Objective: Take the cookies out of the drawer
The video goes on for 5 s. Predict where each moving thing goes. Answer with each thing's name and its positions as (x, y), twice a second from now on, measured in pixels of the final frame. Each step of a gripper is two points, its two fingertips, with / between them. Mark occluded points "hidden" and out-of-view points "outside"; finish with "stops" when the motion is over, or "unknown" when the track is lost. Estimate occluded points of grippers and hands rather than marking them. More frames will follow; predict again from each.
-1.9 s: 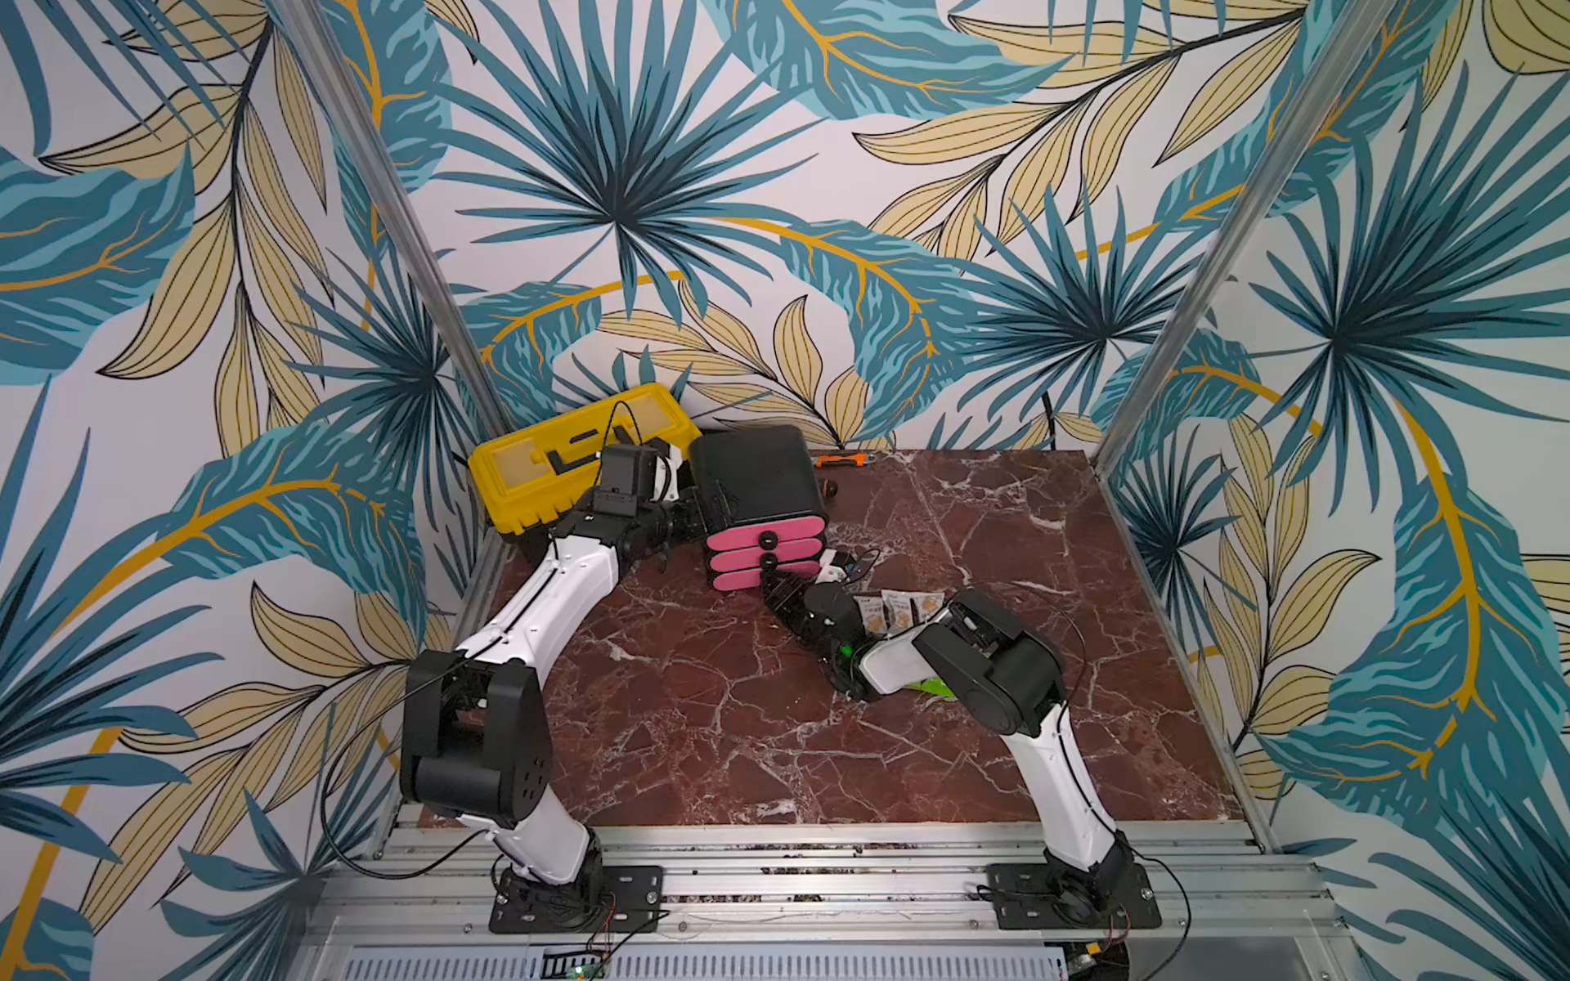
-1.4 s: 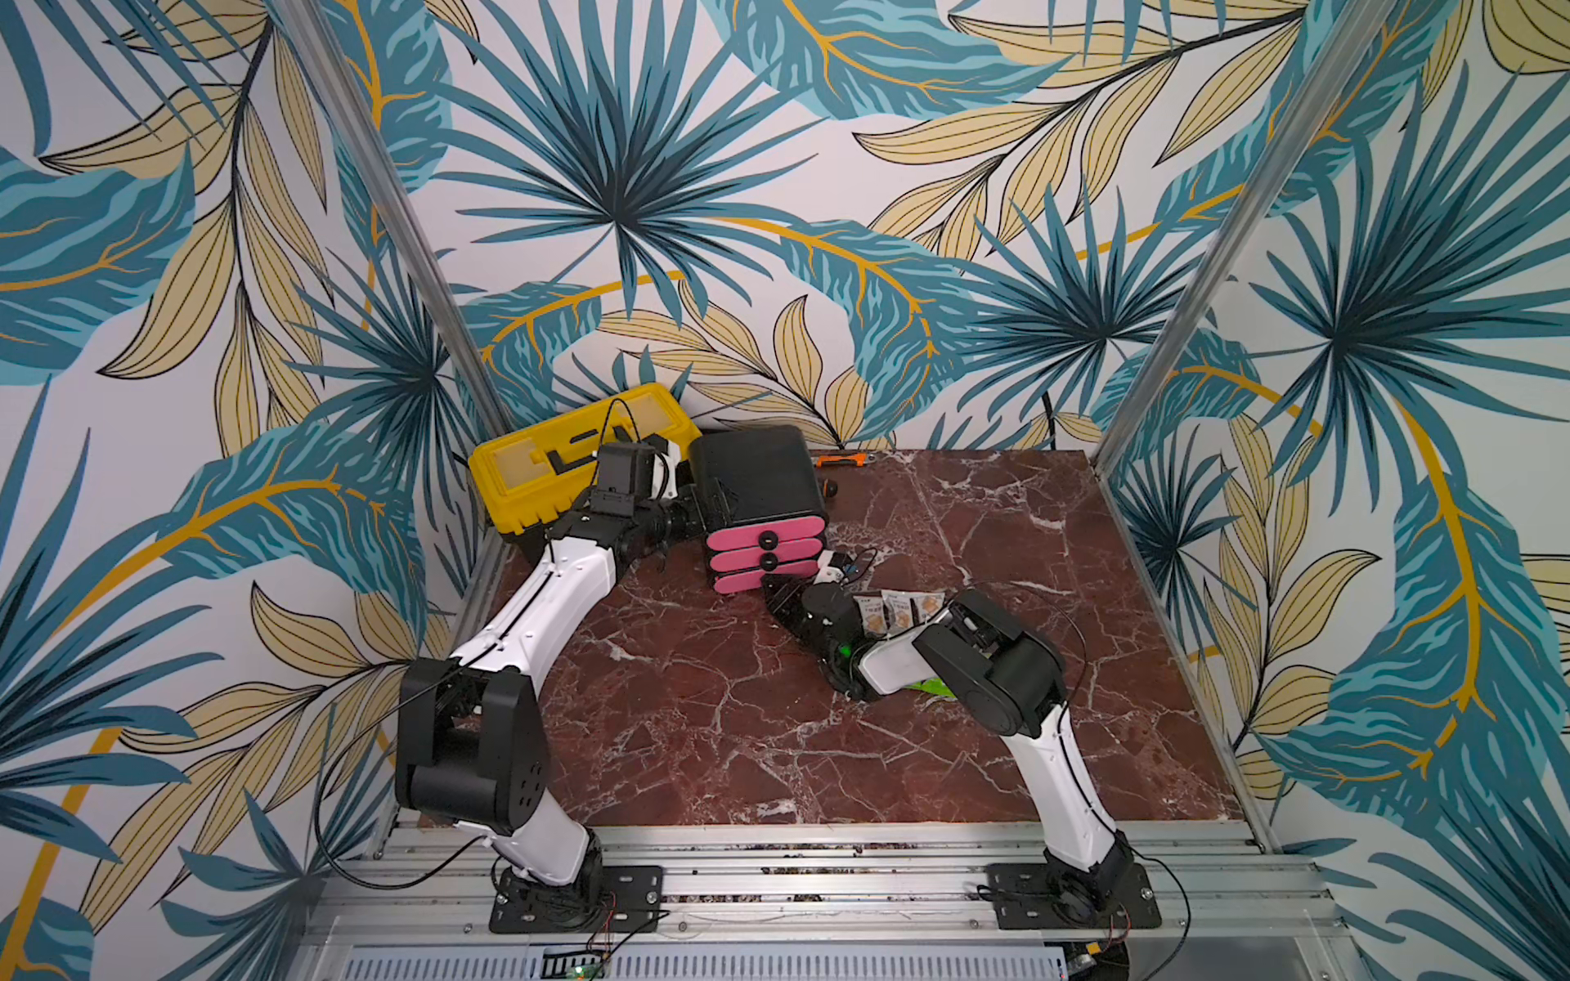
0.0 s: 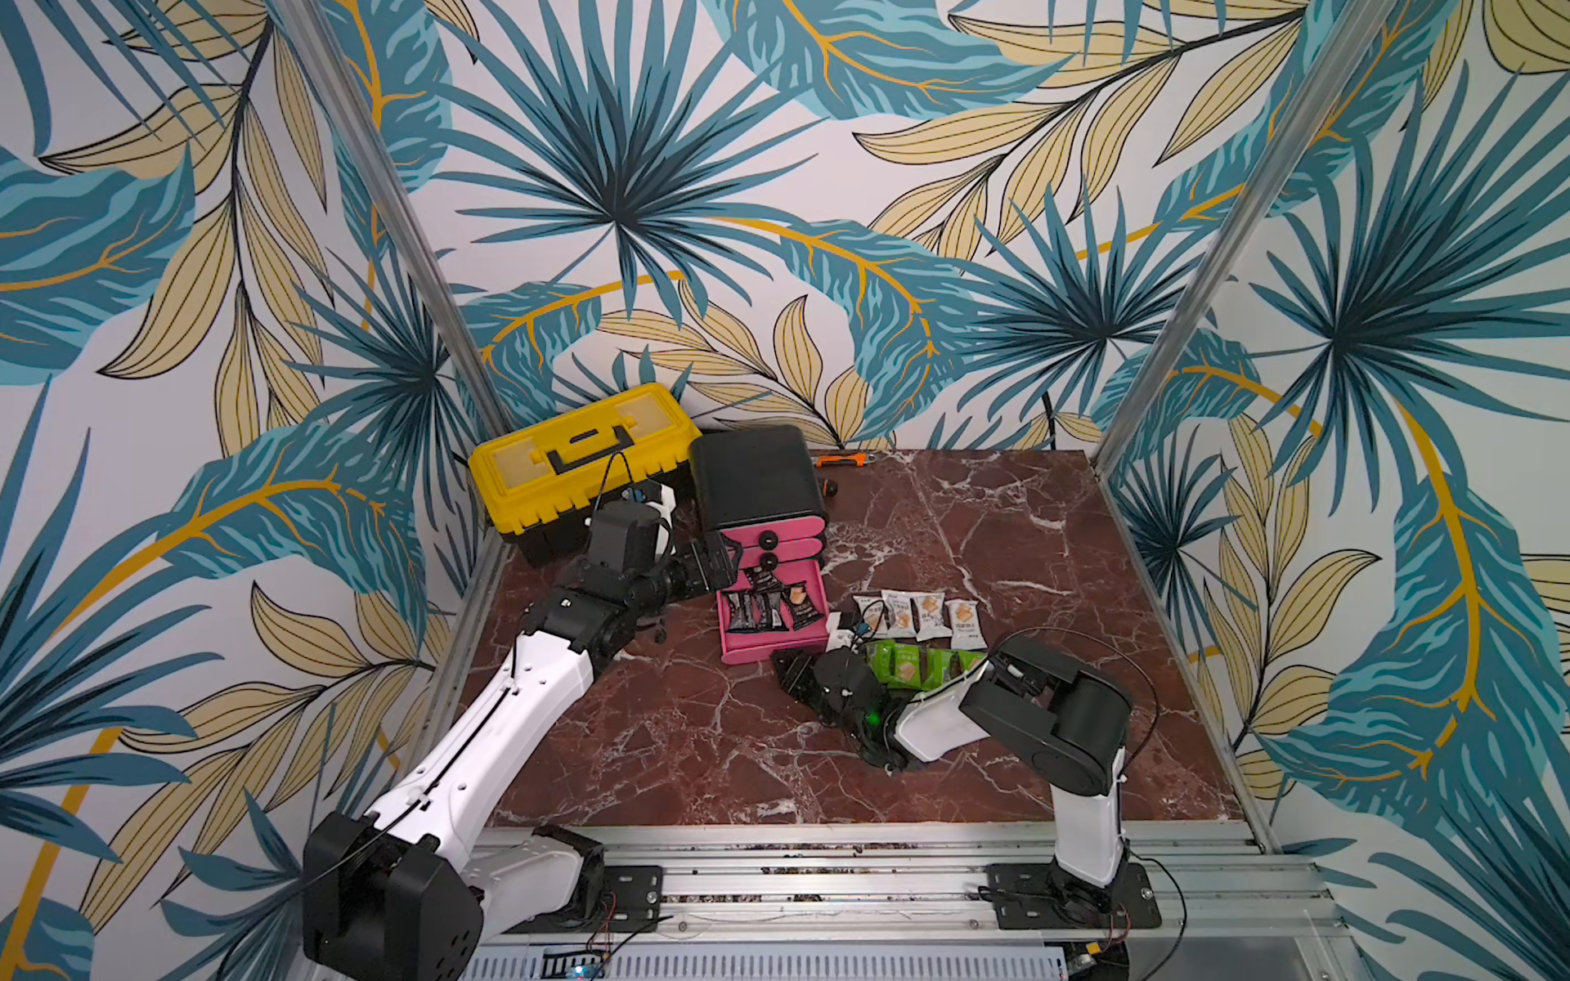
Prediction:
left gripper: (734, 544)/(741, 574) (724, 584)/(731, 611) (711, 603)/(719, 630) (694, 614)/(703, 638) (693, 626)/(700, 650) (699, 629)/(705, 652) (698, 636)/(704, 658) (714, 642)/(722, 666) (712, 636)/(720, 662) stops
right gripper: (775, 665)/(790, 655) (775, 672)/(790, 662) (778, 682)/(792, 672) (761, 668)/(763, 637) (741, 647)/(740, 613) (731, 635)/(729, 603) (741, 643)/(738, 611) (765, 651)/(764, 615) (769, 647)/(768, 611) (768, 640)/(765, 606) (758, 638)/(758, 614)

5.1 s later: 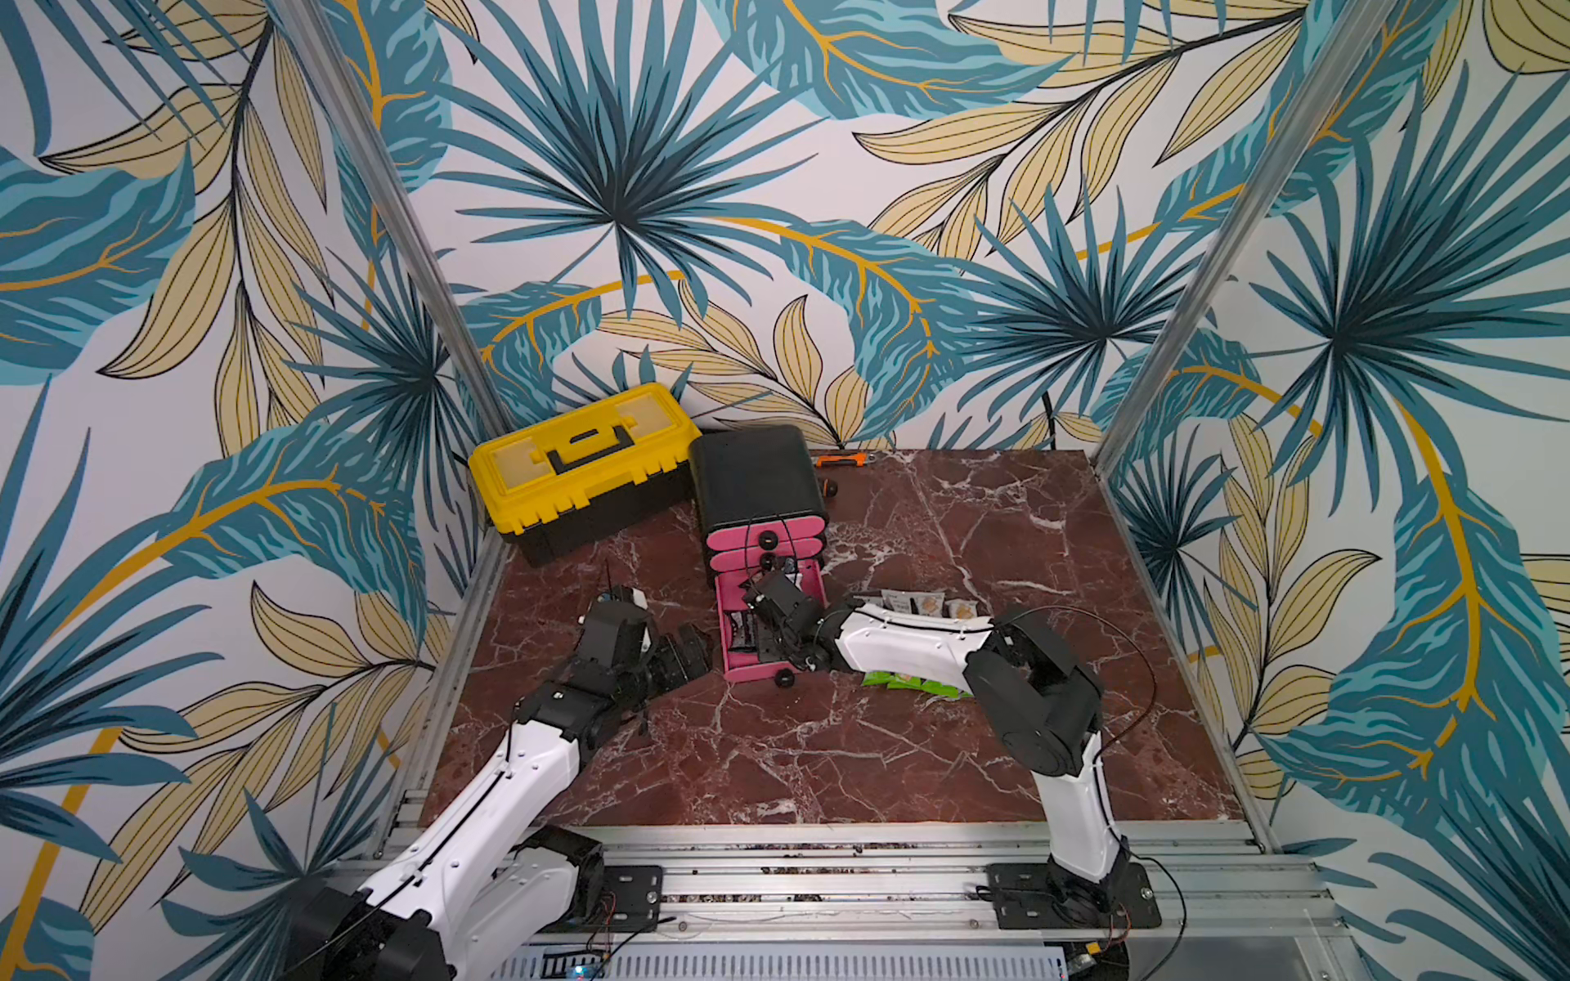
black cookie packet: (768, 628) (768, 628) (831, 656) (883, 713) stops
left gripper: (706, 633)/(714, 660) (706, 630)/(714, 657) (741, 651)/(747, 678) (764, 671)/(769, 699) (764, 671)/(771, 700) (749, 666)/(755, 695) (722, 643)/(729, 672) stops
right gripper: (756, 638)/(756, 616) (765, 635)/(765, 616) (825, 666)/(827, 646) (876, 725)/(878, 705) (880, 738)/(882, 719) (872, 740)/(877, 713) (847, 703)/(848, 674) (786, 657)/(786, 629) (762, 647)/(762, 620) (747, 647)/(747, 620) (744, 645)/(744, 623)

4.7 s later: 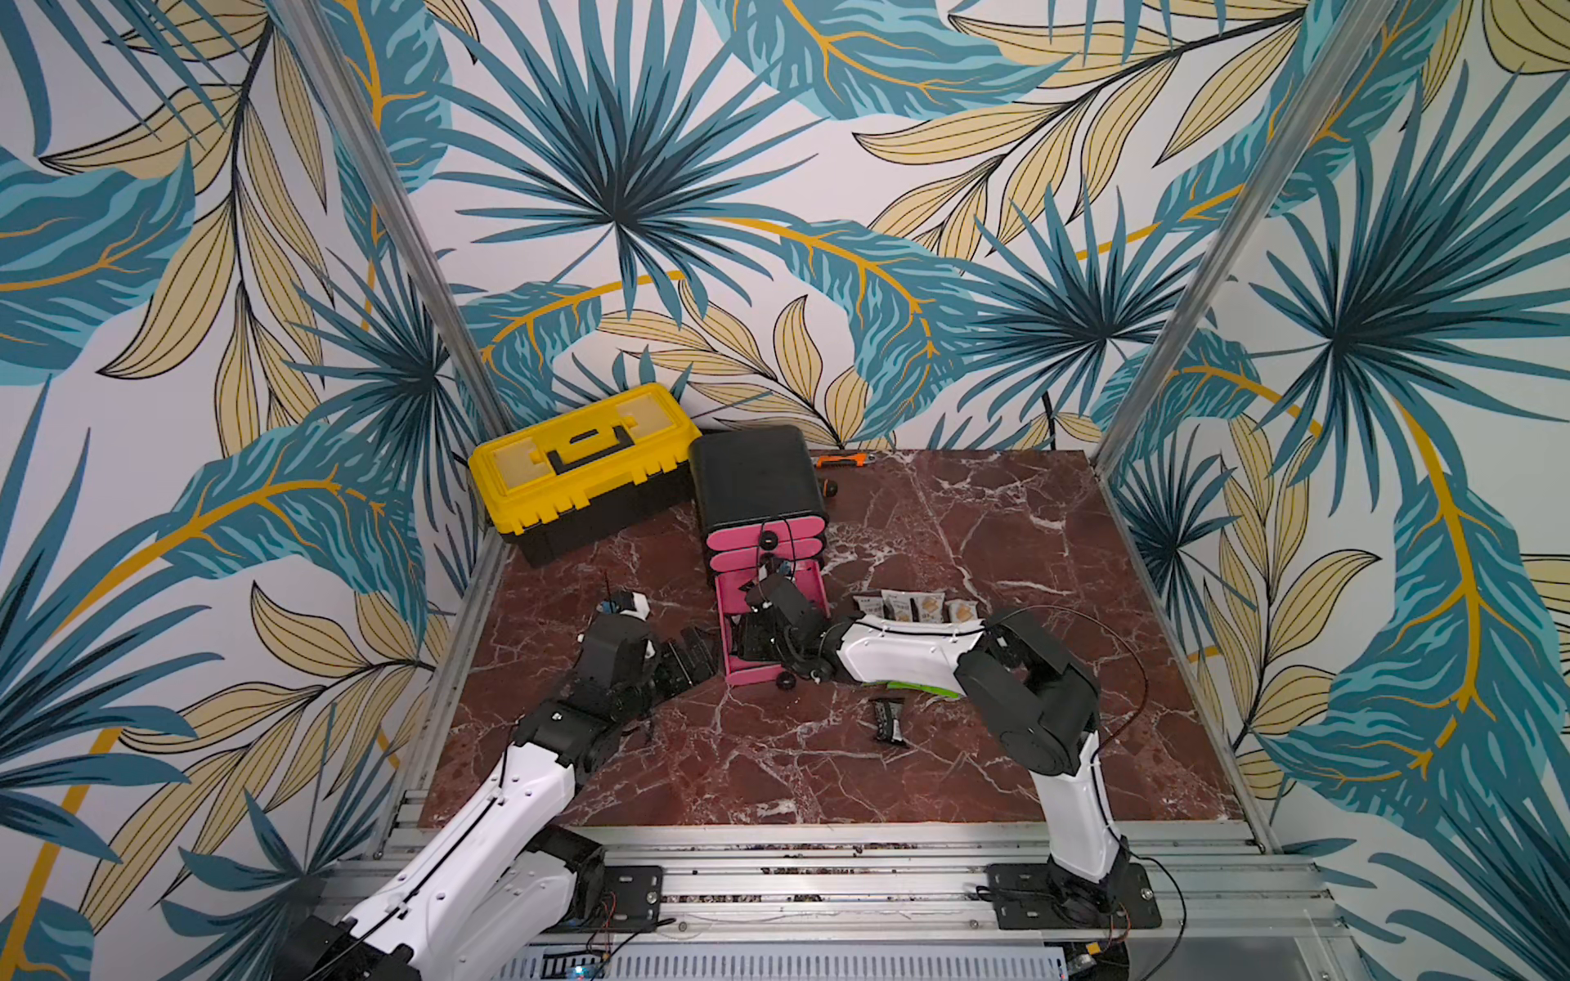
black cookie packet: (746, 633) (750, 633) (773, 628) (828, 662) (885, 702) (915, 723) stops
left gripper: (711, 635)/(719, 665) (715, 639)/(723, 669) (731, 637)/(738, 667) (749, 636)/(758, 671) (771, 637)/(782, 677) (776, 635)/(787, 675) (751, 623)/(758, 657) (729, 623)/(734, 657) (714, 608)/(721, 640) (722, 608)/(724, 640) (727, 608)/(726, 640)
right gripper: (741, 647)/(741, 620) (747, 643)/(747, 625) (772, 638)/(772, 621) (825, 672)/(825, 654) (877, 712)/(879, 693) (902, 734)/(904, 712) (898, 736)/(900, 704) (878, 714)/(883, 682) (812, 657)/(815, 628) (782, 632)/(785, 603) (772, 625)/(777, 596)

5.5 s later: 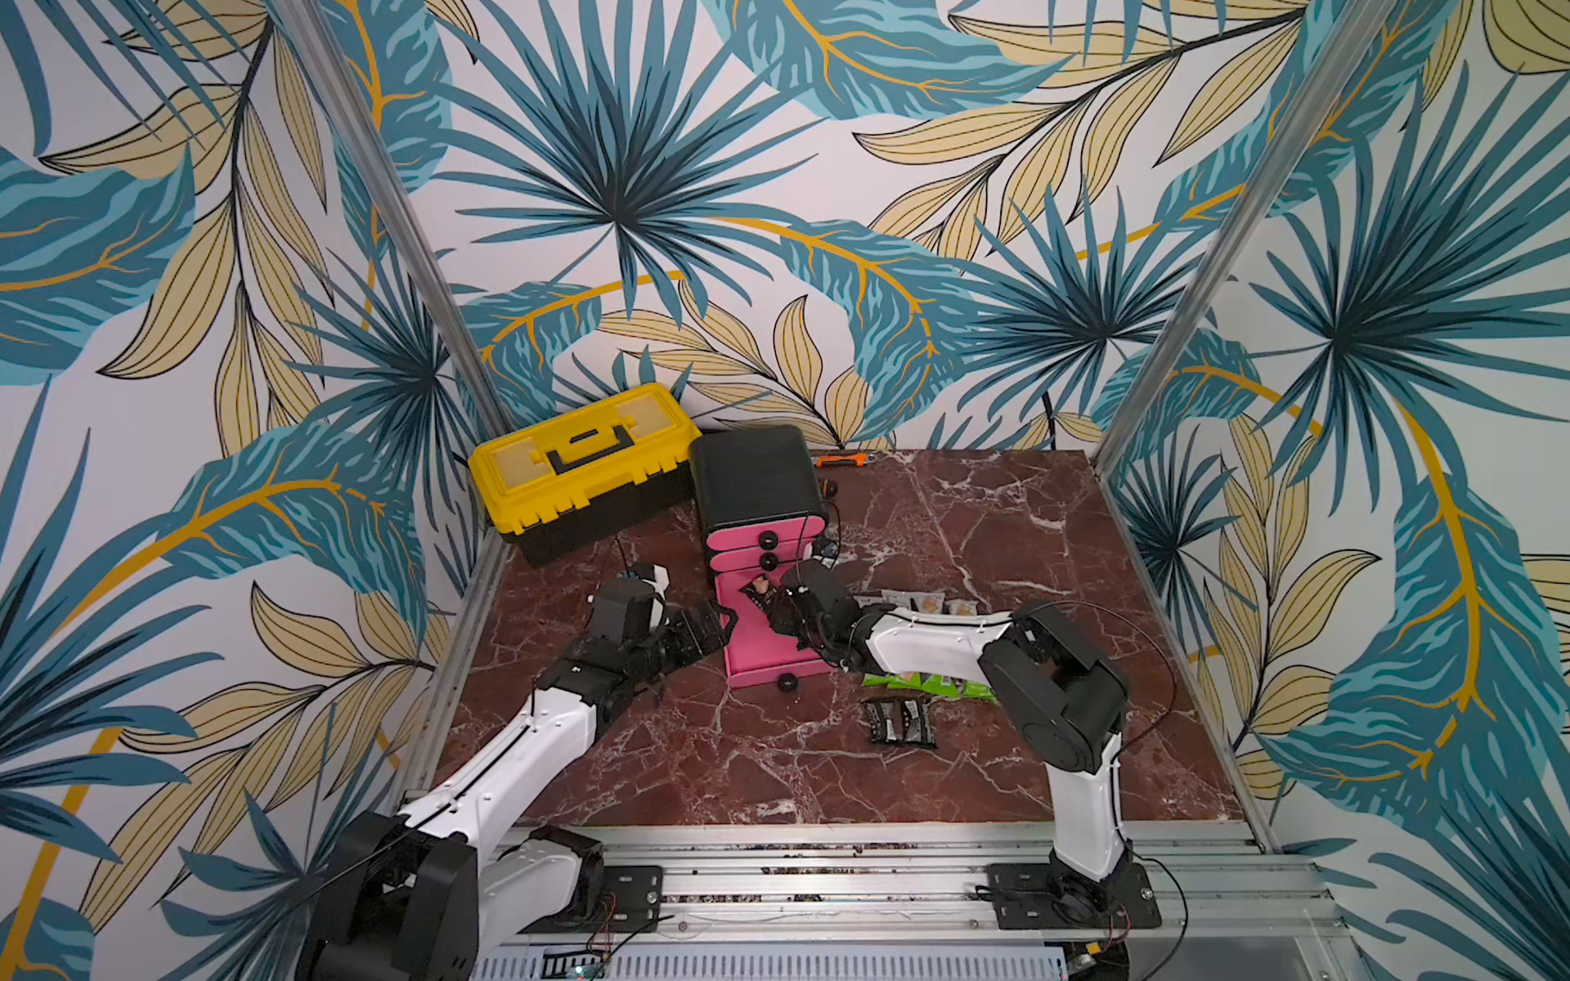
black packet with cookie picture: (768, 594) (768, 598) (768, 603) (814, 623) (891, 660) (950, 721) stops
left gripper: (734, 611)/(729, 643) (732, 611)/(728, 643) (730, 611)/(727, 643) (741, 619)/(735, 652) (761, 632)/(749, 666) (774, 639)/(764, 673) (776, 640)/(767, 675) (753, 618)/(749, 652) (726, 602)/(728, 635) (702, 614)/(712, 643) (704, 615)/(713, 645)
right gripper: (765, 616)/(775, 591) (767, 616)/(776, 597) (769, 621)/(777, 605) (817, 641)/(824, 626) (893, 679)/(900, 664) (950, 740)/(959, 721) (929, 737)/(942, 709) (862, 691)/(870, 663) (800, 650)/(802, 619) (781, 643)/(782, 606) (775, 643)/(774, 606)

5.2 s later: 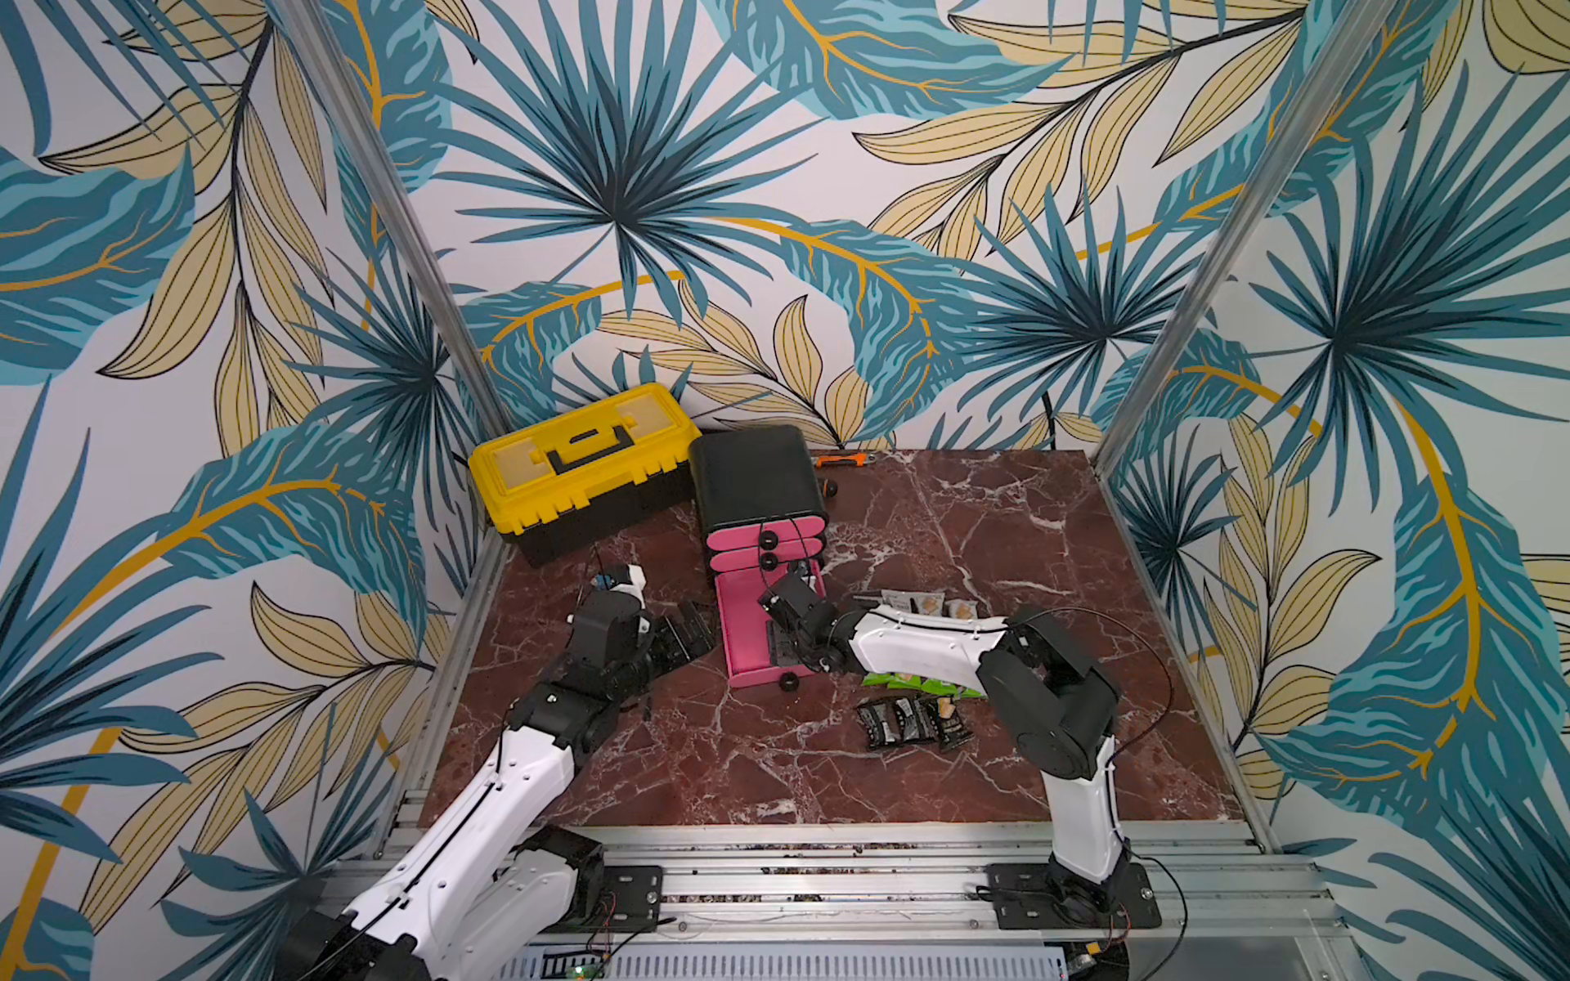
black packet with cookie picture: (797, 633) (789, 633) (787, 632) (818, 640) (889, 677) (964, 719) (967, 726) (972, 732) stops
left gripper: (704, 616)/(714, 645) (708, 616)/(717, 648) (711, 620)/(718, 652) (720, 626)/(722, 659) (739, 628)/(733, 663) (748, 625)/(741, 660) (748, 618)/(741, 654) (747, 600)/(740, 638) (748, 578)/(740, 617) stops
right gripper: (773, 643)/(770, 606) (769, 638)/(769, 611) (774, 634)/(777, 615) (810, 643)/(812, 623) (880, 678)/(885, 660) (952, 716)/(962, 701) (952, 725)/(963, 710) (955, 732)/(967, 717) (961, 735)/(974, 720) (964, 738)/(979, 721) (956, 733)/(971, 710)

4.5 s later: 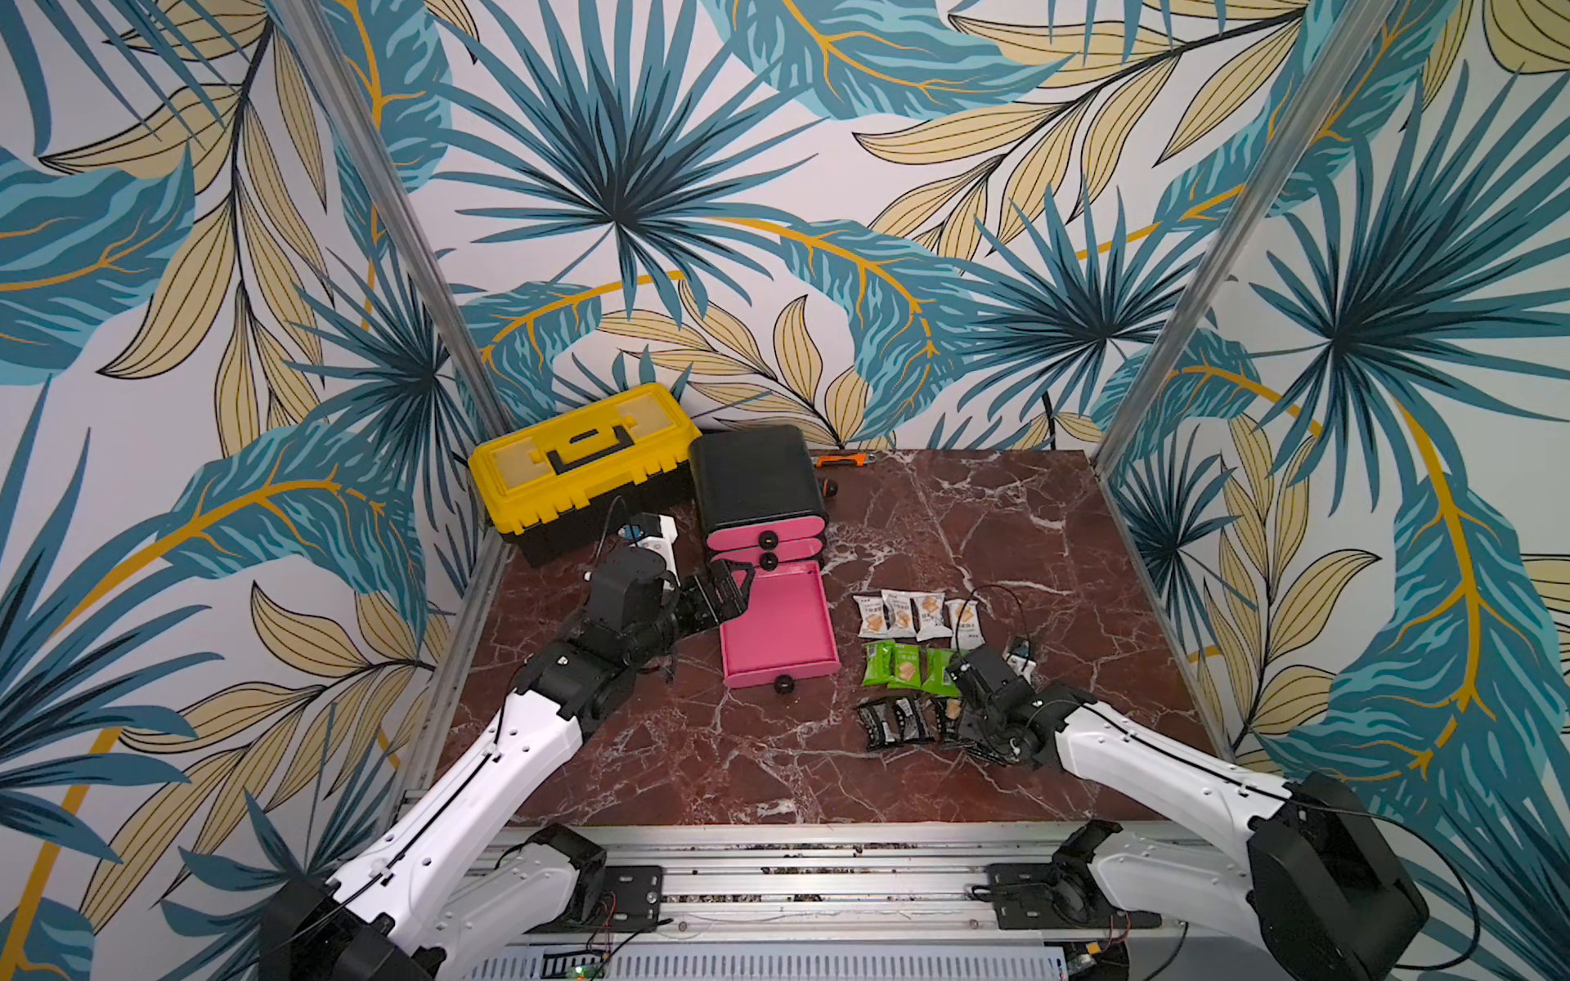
pink drawer with black knob: (775, 625) (775, 625) (775, 625) (775, 625) (770, 614) (763, 601) (765, 601) (765, 595) (765, 580) (764, 567) (762, 557)
left gripper: (751, 569)/(743, 608) (747, 566)/(742, 607) (732, 515)/(739, 549) stops
right gripper: (964, 738)/(979, 721) (956, 733)/(971, 710) (929, 711)/(936, 681) (848, 714)/(853, 686) (800, 693)/(806, 670) (763, 665)/(770, 645) (777, 664)/(784, 637) (788, 664)/(797, 640) (788, 630)/(799, 612) (781, 613)/(794, 599) (775, 603)/(788, 589)

